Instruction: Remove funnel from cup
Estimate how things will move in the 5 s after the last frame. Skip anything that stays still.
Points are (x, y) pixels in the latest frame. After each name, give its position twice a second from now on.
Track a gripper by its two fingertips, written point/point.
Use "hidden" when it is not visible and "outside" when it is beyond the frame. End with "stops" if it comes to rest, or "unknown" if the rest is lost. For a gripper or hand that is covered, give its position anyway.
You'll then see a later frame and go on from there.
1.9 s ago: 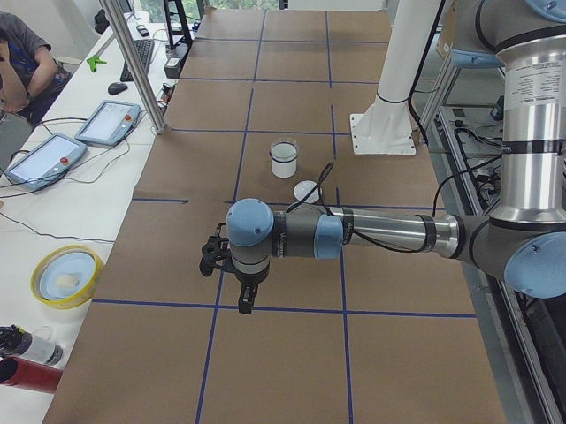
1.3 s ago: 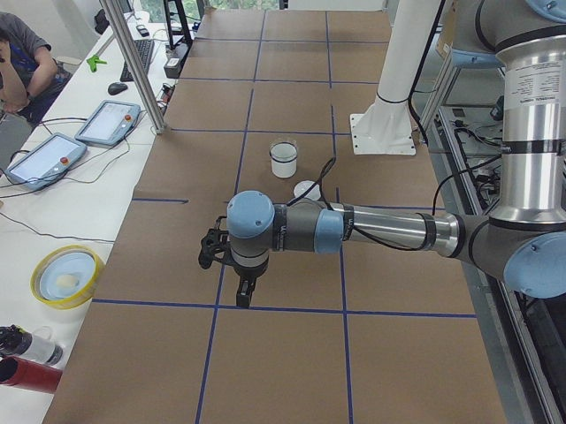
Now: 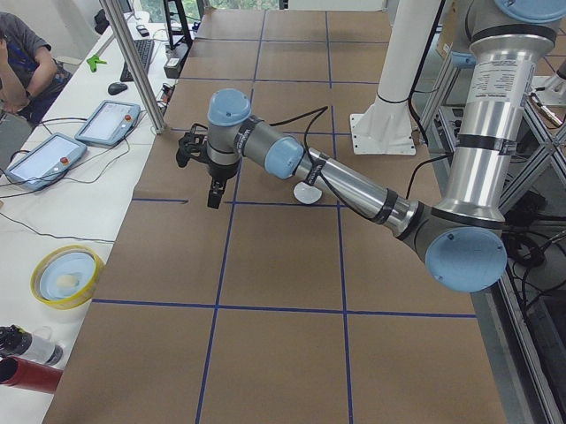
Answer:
clear funnel: hidden hidden hidden (284, 150) (284, 147) (283, 145) (280, 139) (255, 117) (213, 130) (203, 163) (201, 177)
robot's left gripper: (214, 208)/(223, 182) (240, 162)/(241, 140) (267, 143)/(265, 126) (279, 149)/(277, 135) (281, 148)/(280, 135) (281, 143)/(281, 141) (280, 130)/(280, 129) (250, 105)/(250, 104) (202, 121)/(202, 120) (192, 161)/(191, 160) (197, 168)/(195, 165)

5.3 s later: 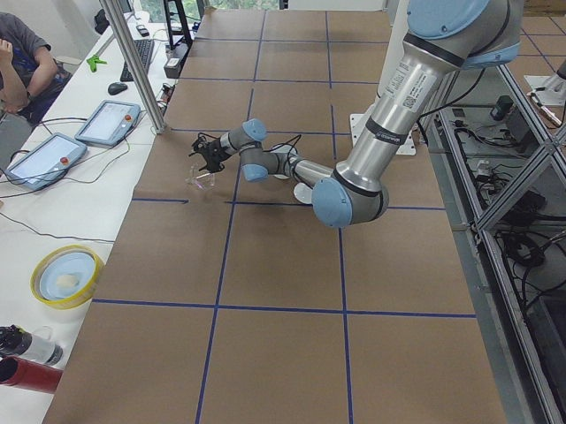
robot's left gripper: (201, 170)/(193, 158) (217, 156)/(207, 135) (256, 135)/(249, 115) (304, 154)/(301, 135) (309, 179)/(306, 161) (305, 196)/(303, 179) (310, 197)/(307, 179) (312, 197)/(309, 180) (313, 196)/(311, 184) stops

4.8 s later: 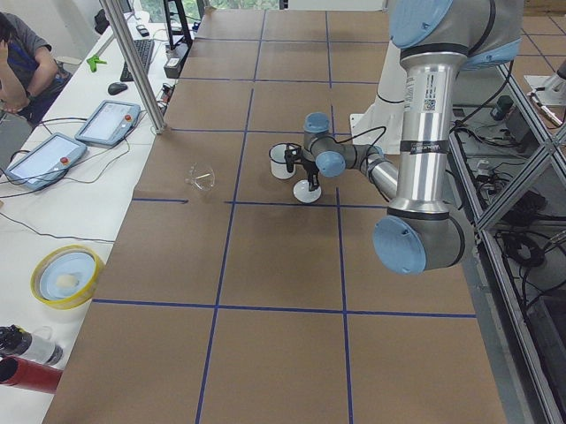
white round lid: (307, 191) (307, 191) (307, 191) (307, 191) (302, 187) (297, 183) (292, 177) (283, 150) (277, 147) stops
robot's left gripper: (313, 191)/(311, 184) (311, 192)/(310, 183) (310, 191)/(308, 181) (310, 191)/(308, 182) (310, 191)/(308, 183) (308, 190)/(306, 183) (295, 177)/(294, 170) (288, 149)/(286, 143) (279, 142)/(276, 135) (277, 146)/(275, 140) (281, 146)/(279, 140)

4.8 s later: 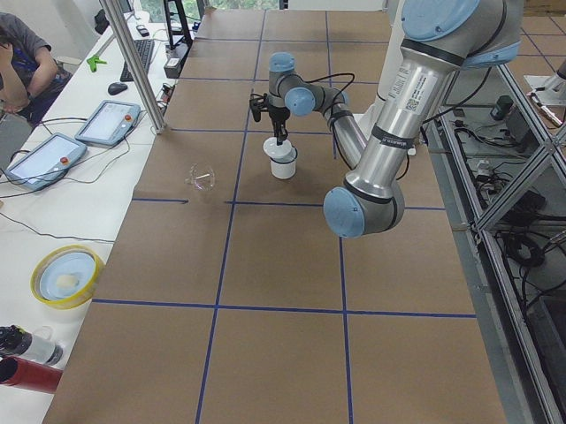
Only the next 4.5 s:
robot's left gripper: (280, 146)/(278, 140) (283, 147)/(281, 141) (286, 149)/(284, 143) (288, 151)/(286, 145) (289, 153)/(286, 144) (284, 150)/(279, 133) (246, 171)/(249, 152) (221, 229)/(232, 205) (249, 298)/(258, 266) (253, 304)/(261, 272)

